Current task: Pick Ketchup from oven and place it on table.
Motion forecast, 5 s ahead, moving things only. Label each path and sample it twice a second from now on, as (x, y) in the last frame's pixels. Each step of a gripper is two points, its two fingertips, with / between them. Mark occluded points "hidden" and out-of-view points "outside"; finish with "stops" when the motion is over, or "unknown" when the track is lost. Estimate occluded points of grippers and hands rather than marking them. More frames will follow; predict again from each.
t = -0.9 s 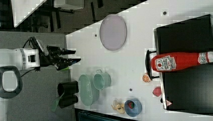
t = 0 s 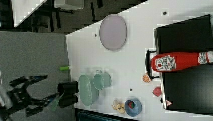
red ketchup bottle: (182, 62) (182, 62) (182, 62) (182, 63) (176, 63) (133, 56) (86, 46) (104, 55) (124, 62) (132, 63) (136, 63)
robot gripper: (48, 77)/(59, 94) (104, 66)/(112, 86) (125, 61)/(131, 80) (145, 56)/(150, 74) (156, 51)/(159, 69) (117, 48)/(122, 65) (73, 44)/(81, 57) (94, 54)/(101, 64) (113, 61)/(119, 70) (117, 61)/(124, 72) (112, 61)/(118, 73)

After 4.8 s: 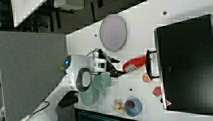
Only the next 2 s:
robot gripper: (120, 62)/(127, 73) (99, 60)/(105, 72) (77, 58)/(84, 71) (71, 57)/(78, 71) (70, 56)/(77, 70)

